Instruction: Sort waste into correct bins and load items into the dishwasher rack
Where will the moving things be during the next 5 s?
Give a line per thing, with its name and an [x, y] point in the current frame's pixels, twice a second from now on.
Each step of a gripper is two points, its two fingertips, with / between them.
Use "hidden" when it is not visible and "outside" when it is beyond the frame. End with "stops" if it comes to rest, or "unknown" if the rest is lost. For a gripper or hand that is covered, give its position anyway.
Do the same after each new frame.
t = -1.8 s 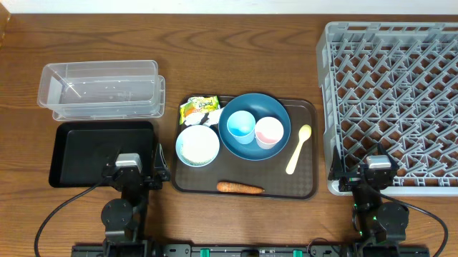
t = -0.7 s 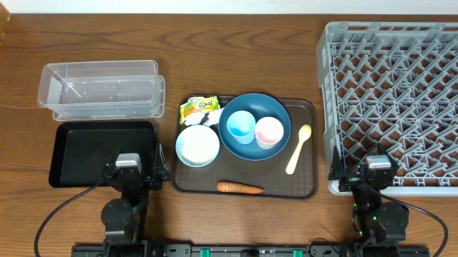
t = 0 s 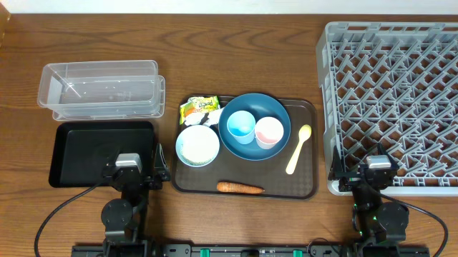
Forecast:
robot's left gripper: [123, 147]/[159, 145] [125, 149]/[160, 147] [124, 143]/[159, 140] [125, 156]/[162, 153] [121, 145]/[160, 143] [162, 125]/[195, 125] [204, 116]/[233, 118] [211, 120]/[239, 118] [216, 127]/[239, 125] [219, 129]/[238, 128] [231, 129]/[236, 129]
robot's right gripper: [335, 147]/[376, 144] [335, 147]/[375, 145] [339, 145]/[380, 144] [337, 140]/[378, 138] stops

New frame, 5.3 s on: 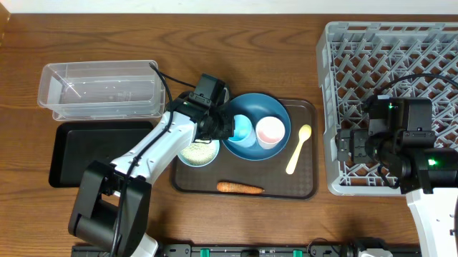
light blue cup: [240, 130] [215, 102] [241, 108] [264, 113] [278, 118] [282, 120] [284, 117] [307, 103] [382, 88] [437, 104] [457, 141]
robot's left gripper: [229, 130]/[230, 130] [201, 104]/[202, 103] [230, 107]/[231, 107] [250, 112]/[250, 112] [268, 122]/[268, 122] [267, 121]/[269, 120] [265, 122]/[272, 119] [226, 135]/[245, 130] [182, 131]/[207, 129] [177, 130]/[203, 128] [177, 131]/[203, 129]
robot's right gripper: [336, 140]/[377, 138] [337, 131]/[377, 129] [294, 133]/[315, 112] [280, 146]/[287, 111] [279, 140]/[284, 108] [280, 136]/[284, 111] [280, 133]/[285, 111] [298, 115]/[314, 104] [377, 93]/[402, 96] outside outside

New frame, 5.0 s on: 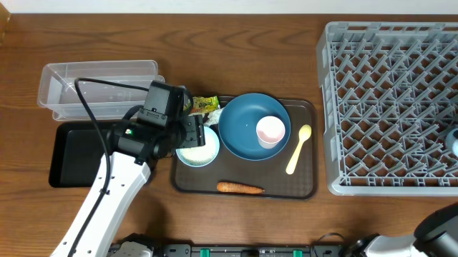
light blue cup: [457, 141] [452, 141] [453, 131] [453, 131] [453, 132] [453, 134] [454, 136] stops
robot's right gripper: outside [452, 122]/outside [457, 97]/outside [452, 99]/outside [434, 108]/[442, 114] [457, 131]/outside outside outside [447, 114]/[448, 115] [436, 128]/[436, 128] [454, 140]/[454, 140]

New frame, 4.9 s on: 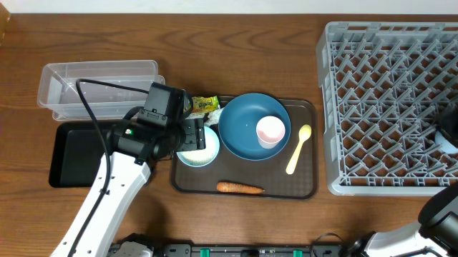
pink cup: [270, 132] [270, 132] [270, 132] [270, 132] [267, 134] [264, 136] [249, 113] [242, 97] [248, 97] [254, 98] [255, 99]
robot's left gripper: [175, 135]/[203, 133] [174, 135]/[203, 133] [182, 124]/[210, 123] [227, 122]/[253, 127] [247, 131]/[258, 134] [252, 133]/[252, 134] [230, 106]/[231, 106] [231, 96]/[232, 96] [240, 101]/[241, 100] [240, 101]/[241, 101] [238, 106]/[244, 98]
robot's right gripper: [451, 138]/[451, 138] [433, 123]/[435, 125] [367, 98]/[378, 102] [335, 105]/[348, 106] [334, 108]/[347, 108] [333, 108]/[349, 108] [321, 106]/[341, 105] [284, 107]/[292, 93] [265, 111]/[265, 91] [261, 110]/[260, 95] [257, 112]/[258, 97]

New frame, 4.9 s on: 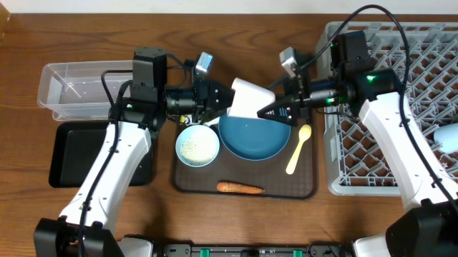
pink cup: [250, 99] [275, 98] [394, 100] [429, 136] [422, 145] [414, 149] hidden hidden [414, 149] stops
dark blue plate: [254, 126] [254, 126] [254, 126] [254, 126] [254, 126] [254, 126] [254, 126] [254, 126] [255, 125] [259, 118] [300, 82]
robot's left gripper: [239, 104]/[243, 98] [204, 137]/[223, 128] [170, 134]/[195, 129] [167, 133]/[192, 128] [167, 134]/[192, 129] [166, 136]/[191, 131] [154, 145]/[181, 140] stops
robot's right gripper: [258, 112]/[257, 97] [282, 105]/[295, 98] [392, 104]/[414, 112] [425, 137]/[447, 150] [416, 139]/[439, 153] [400, 128]/[432, 150] [334, 99]/[361, 106] [275, 108]/[300, 105] [281, 122]/[290, 121] [286, 120]/[286, 120] [340, 69]/[340, 69]

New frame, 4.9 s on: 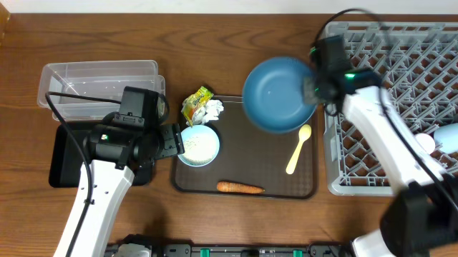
dark blue plate: [280, 95] [379, 29] hidden hidden hidden hidden [444, 49] stops
robot's right gripper: [321, 86]/[321, 86] [445, 33]/[445, 33] outside outside [439, 73]/[453, 72] [415, 83]/[443, 84] [375, 66]/[410, 69] [298, 106]/[327, 107] [283, 130]/[310, 133] [284, 139]/[310, 141] [285, 132]/[313, 136]

